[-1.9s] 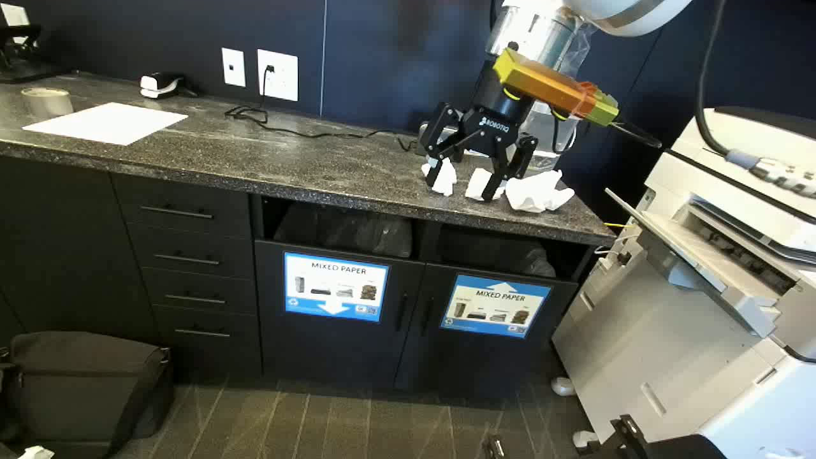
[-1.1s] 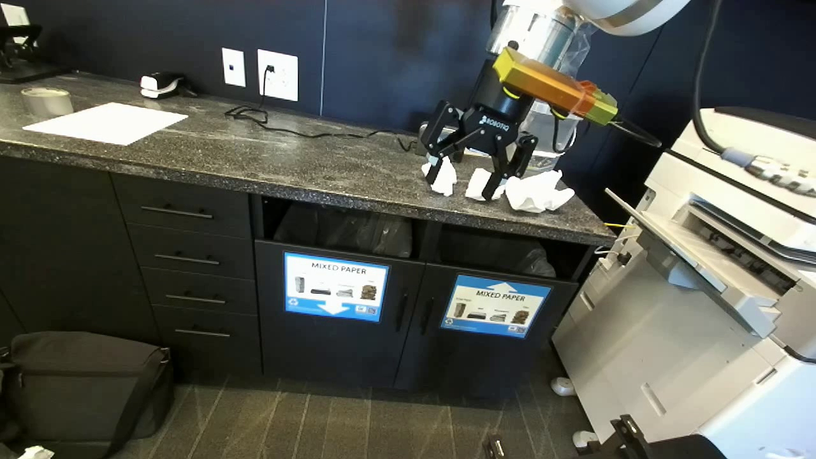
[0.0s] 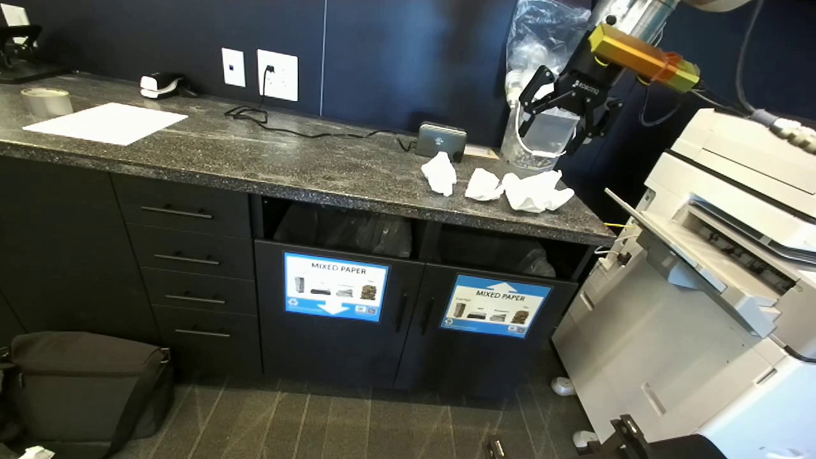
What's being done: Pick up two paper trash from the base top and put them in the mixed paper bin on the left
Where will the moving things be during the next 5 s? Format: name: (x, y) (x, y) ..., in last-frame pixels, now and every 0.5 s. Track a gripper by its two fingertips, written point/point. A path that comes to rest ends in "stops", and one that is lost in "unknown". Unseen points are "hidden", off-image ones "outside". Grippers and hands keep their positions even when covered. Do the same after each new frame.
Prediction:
gripper: (568, 152)/(524, 136) (562, 138)/(523, 120) (550, 170)/(518, 150) (556, 188)/(531, 168) (546, 190)/(527, 170) (547, 201)/(528, 183) (543, 210)/(523, 192) (545, 212)/(526, 195) (546, 213)/(532, 201) (540, 211)/(538, 209) (545, 214)/(544, 213)

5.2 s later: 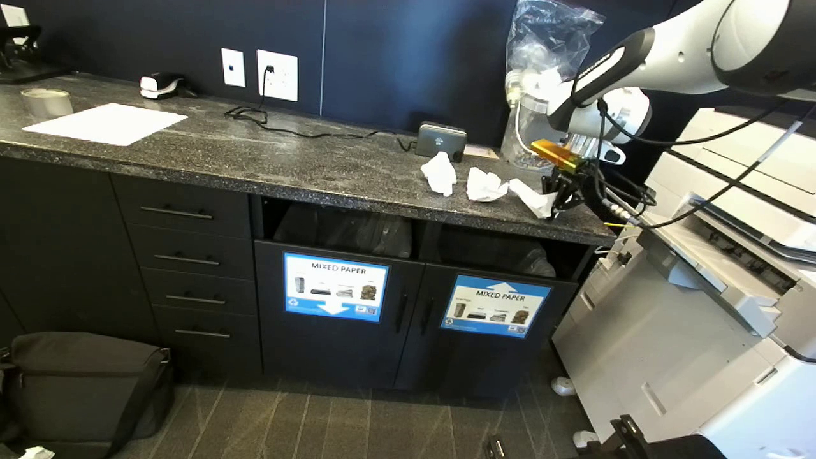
large crumpled white paper: (537, 199) (541, 217) (530, 251) (511, 293) (524, 266) (516, 261) (488, 280) (472, 275) (467, 256) (467, 258) (461, 255)
gripper: (551, 219)/(549, 217) (564, 237)/(562, 235) (545, 262)/(542, 260) (535, 305)/(532, 304) (553, 275)/(549, 276) (545, 245)/(542, 246) (505, 299)/(503, 299) (492, 282)/(489, 282) (484, 262)/(481, 262) (484, 269)/(482, 269) (484, 259)/(482, 260)

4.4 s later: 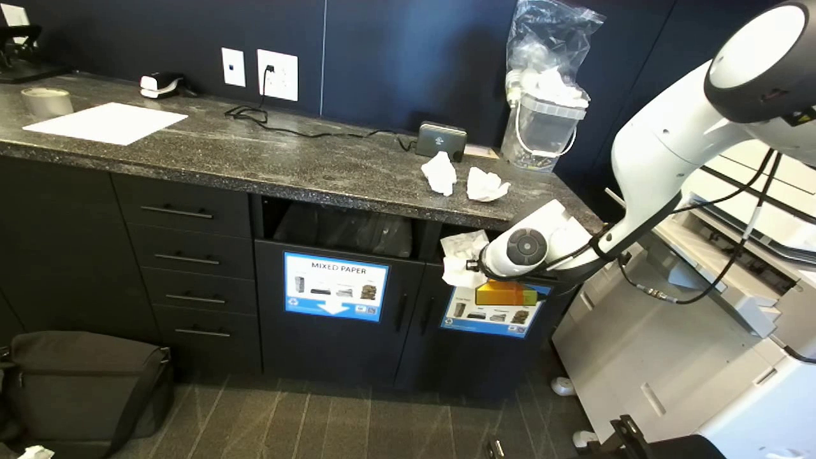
large crumpled white paper: (468, 259) (462, 255) (456, 252) (460, 251) (479, 252) (489, 250) (485, 250) (480, 249) hidden hidden hidden
gripper: (483, 269)/(481, 269) (487, 265)/(485, 265) (462, 234)/(459, 234) (470, 245)/(467, 246) (506, 253)/(503, 253) (509, 244)/(506, 244) (503, 242)/(500, 242) (506, 248)/(492, 248) (513, 248)/(485, 249) (513, 247)/(484, 247) (505, 258)/(474, 258)

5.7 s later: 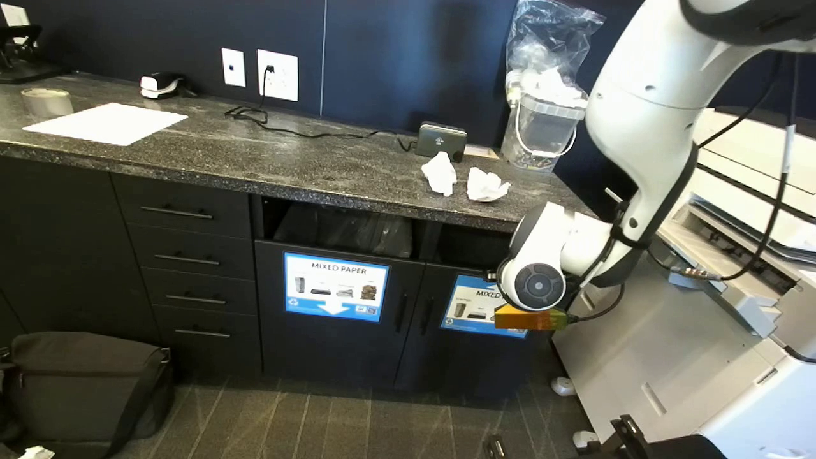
gripper: (529, 273)/(494, 274) (550, 241)/(512, 236) (586, 219)/(548, 203) (555, 251)/(520, 230) (530, 232)/(498, 207) (516, 156)/(493, 125) (534, 116)/(510, 89) (534, 128)/(506, 109) (507, 150)/(482, 133) (504, 173)/(478, 160) (507, 179)/(481, 165)

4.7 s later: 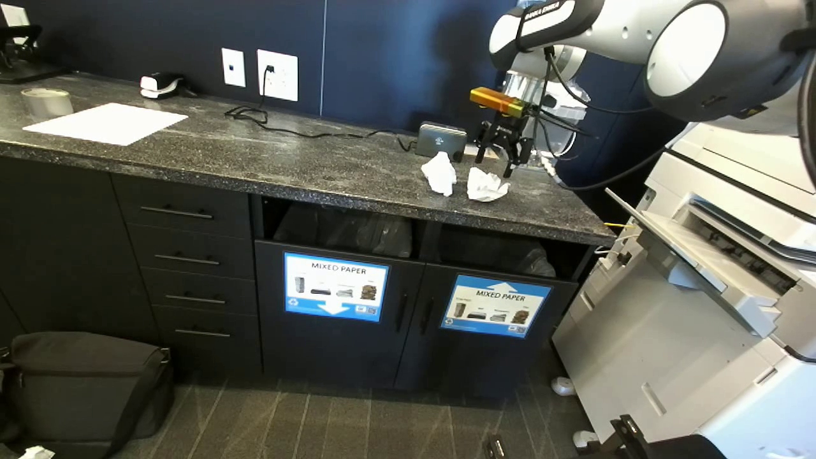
small crumpled white paper: (486, 185) (486, 185) (487, 185) (489, 186) (489, 185) (489, 185) (494, 190) (499, 202) (495, 227) (490, 267) (496, 297)
gripper: (507, 177)/(480, 164) (505, 183)/(480, 169) (507, 192)/(483, 177) (507, 193)/(483, 179) (499, 192)/(486, 185) (495, 189)/(491, 187) (499, 194)/(495, 191) (507, 206)/(502, 204) (505, 218)/(499, 217) (494, 260)/(488, 259) (496, 313)/(490, 313)

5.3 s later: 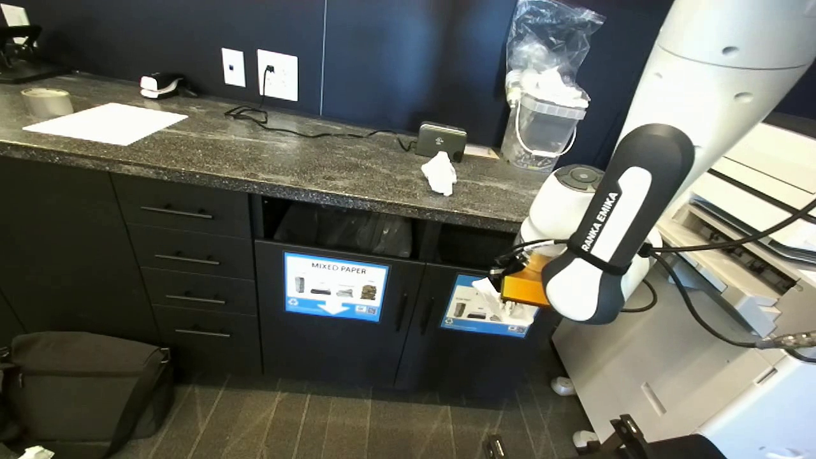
small crumpled white paper: (505, 300) (507, 295) hidden hidden (502, 267) (498, 252) (492, 250) (489, 251) hidden hidden hidden
gripper: (509, 301)/(503, 300) (515, 293)/(509, 291) (510, 297)/(504, 296) (510, 283)/(505, 284) (510, 265)/(505, 266) (504, 250)/(500, 250) (497, 249)/(493, 250) (492, 253)/(489, 253) (491, 250)/(488, 249) (493, 249)/(484, 248) (502, 251)/(479, 248)

